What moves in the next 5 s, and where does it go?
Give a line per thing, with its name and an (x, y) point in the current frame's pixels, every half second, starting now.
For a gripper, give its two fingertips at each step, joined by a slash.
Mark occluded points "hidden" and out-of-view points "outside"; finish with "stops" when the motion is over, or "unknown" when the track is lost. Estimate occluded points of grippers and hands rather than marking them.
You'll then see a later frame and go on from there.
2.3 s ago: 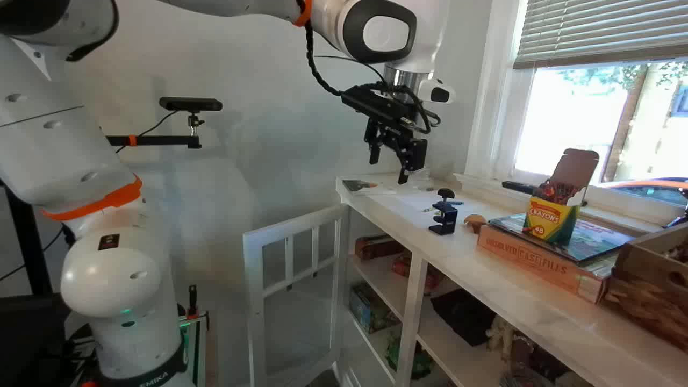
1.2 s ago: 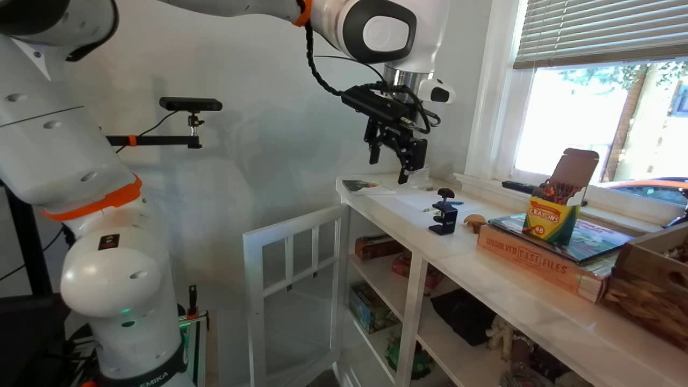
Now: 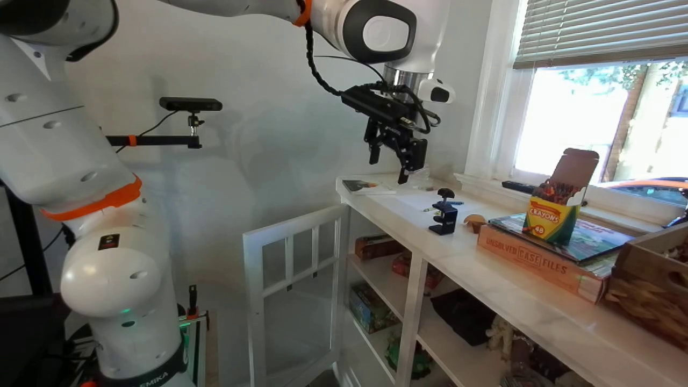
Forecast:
gripper: (402, 184)/(375, 166) (402, 184)/(375, 166) (403, 183)/(375, 166) (411, 182)/(379, 170) (404, 182)/(372, 174) (405, 183)/(373, 174) (408, 186)/(379, 176) (413, 188)/(386, 179) (426, 199)/(401, 190) (431, 199)/(407, 191) (434, 203)/(410, 195)

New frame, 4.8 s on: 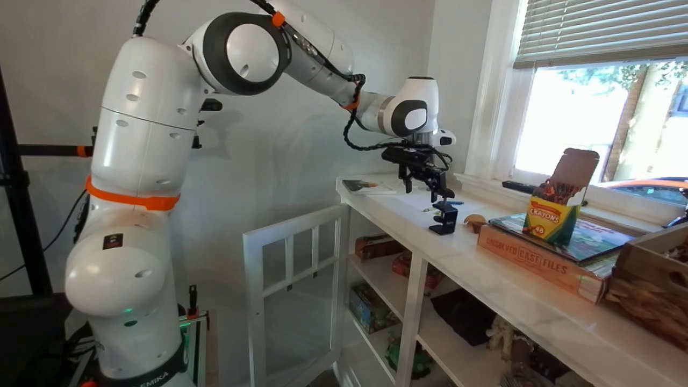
green crayon: (428, 210) (428, 210) (428, 210) (428, 210) (428, 210) (428, 210) (428, 209) (429, 209) (428, 201) (424, 182) (420, 171)
gripper: (434, 202)/(410, 193) (433, 203)/(410, 195) (436, 205)/(413, 197) (435, 208)/(413, 200) (433, 210)/(415, 202) (432, 211)/(418, 206) (431, 211)/(421, 207) (428, 210)/(426, 209) (427, 207)/(425, 206) (424, 182)/(421, 182) (417, 172)/(414, 171)

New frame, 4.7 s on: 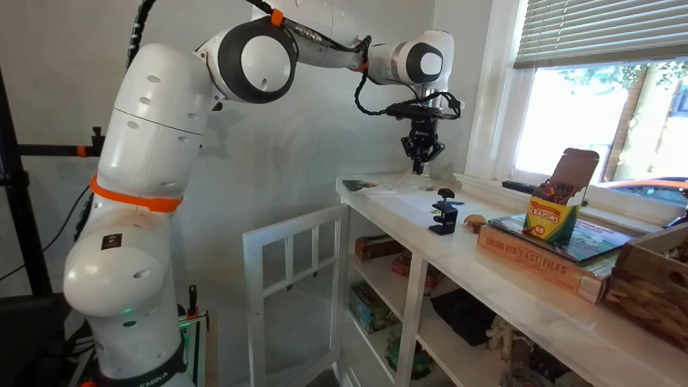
green crayon: (421, 173) (420, 170) (424, 169) (434, 170) (434, 170) (436, 171) (453, 175) (468, 178) (477, 177) (473, 172) (458, 170)
gripper: (420, 175)/(418, 174) (418, 171)/(414, 170) (423, 169)/(419, 168) (433, 169)/(430, 168) (433, 169)/(430, 168) (435, 170)/(432, 169) (454, 170)/(451, 169) (465, 179)/(461, 177) (482, 175)/(478, 175) (475, 172)/(471, 171) (456, 171)/(453, 170)

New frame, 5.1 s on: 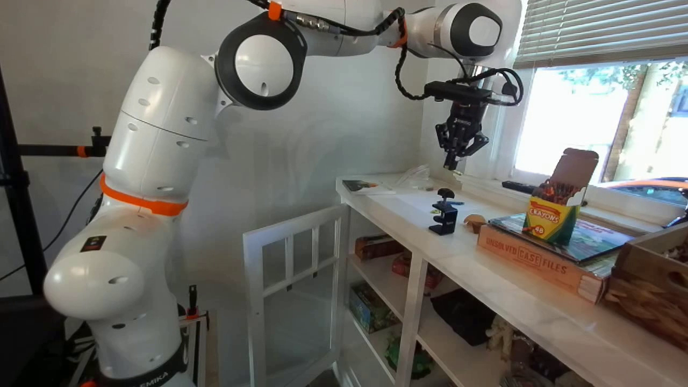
green crayon: (454, 170) (433, 173) (426, 187) (420, 202) (415, 215) (413, 218) (411, 221) (407, 229) (410, 229) (412, 224) (415, 221)
gripper: (453, 171)/(449, 170) (432, 174)/(429, 173) (415, 186)/(412, 185) (417, 206)/(414, 205) (413, 218)/(410, 217) (412, 219)/(409, 218) (408, 224)/(406, 223) (405, 234)/(402, 232) (410, 232)/(407, 231) (414, 225)/(411, 224) (415, 222)/(412, 221)

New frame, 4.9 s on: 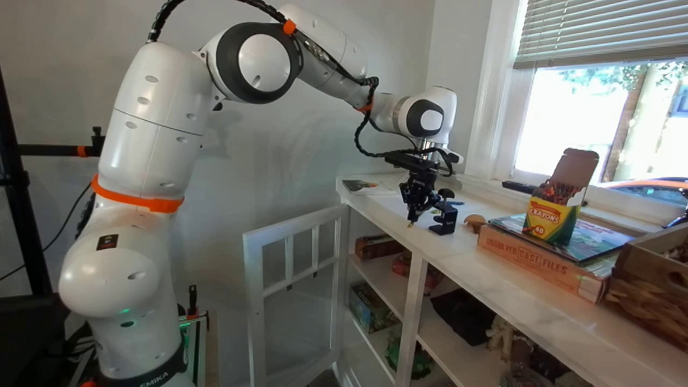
gripper: (415, 222)/(412, 221) (416, 223)/(414, 222) (423, 220)/(412, 215) (423, 218)/(400, 207) (416, 219)/(394, 208) (414, 225)/(390, 213) (407, 228)/(394, 221) (410, 228)/(396, 221) (415, 228)/(397, 220) (408, 227)/(406, 225) (411, 227)/(405, 225)

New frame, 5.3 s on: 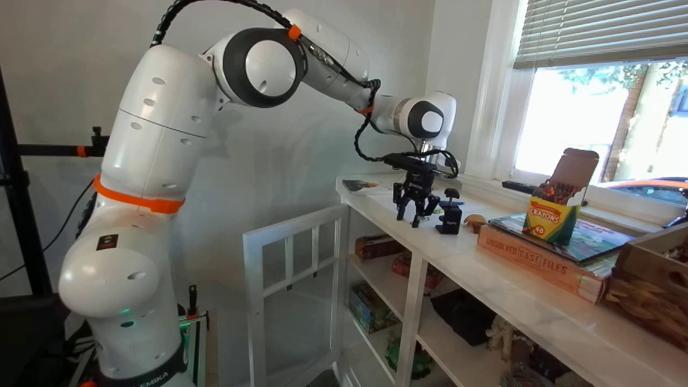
gripper: (415, 228)/(401, 222) (417, 228)/(400, 220) (409, 226)/(407, 225) (408, 225)/(408, 225) (407, 214)/(406, 213) (419, 215)/(402, 208) (428, 214)/(402, 204) (425, 217)/(400, 207) (418, 223)/(400, 215) (417, 225)/(400, 218) (412, 225)/(405, 222)

